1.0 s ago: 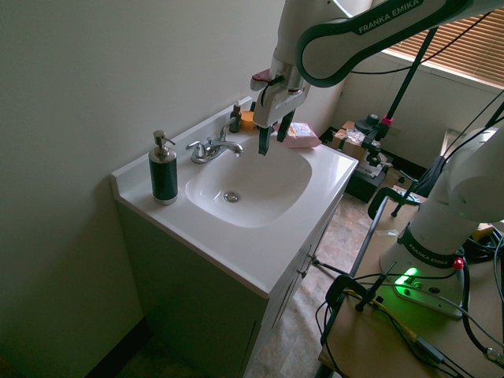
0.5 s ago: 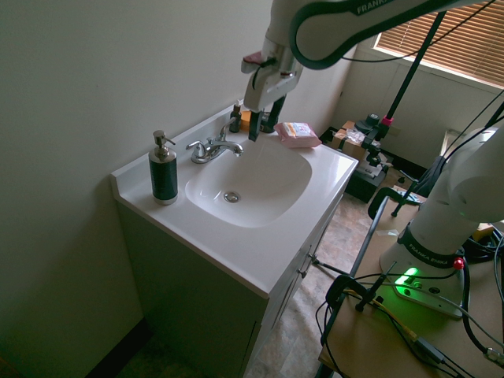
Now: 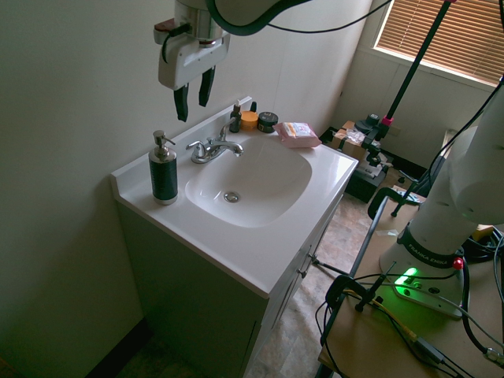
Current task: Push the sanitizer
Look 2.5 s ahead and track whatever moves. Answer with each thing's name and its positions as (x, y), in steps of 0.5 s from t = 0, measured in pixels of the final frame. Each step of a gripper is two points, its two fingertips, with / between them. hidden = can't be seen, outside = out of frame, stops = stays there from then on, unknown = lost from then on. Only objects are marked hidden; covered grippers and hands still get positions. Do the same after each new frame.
robot gripper: (183, 120)/(202, 106) (160, 126)/(174, 115) (158, 131)/(167, 124) (160, 137)/(166, 132) (166, 140)/(168, 138) (194, 123)/(197, 121)

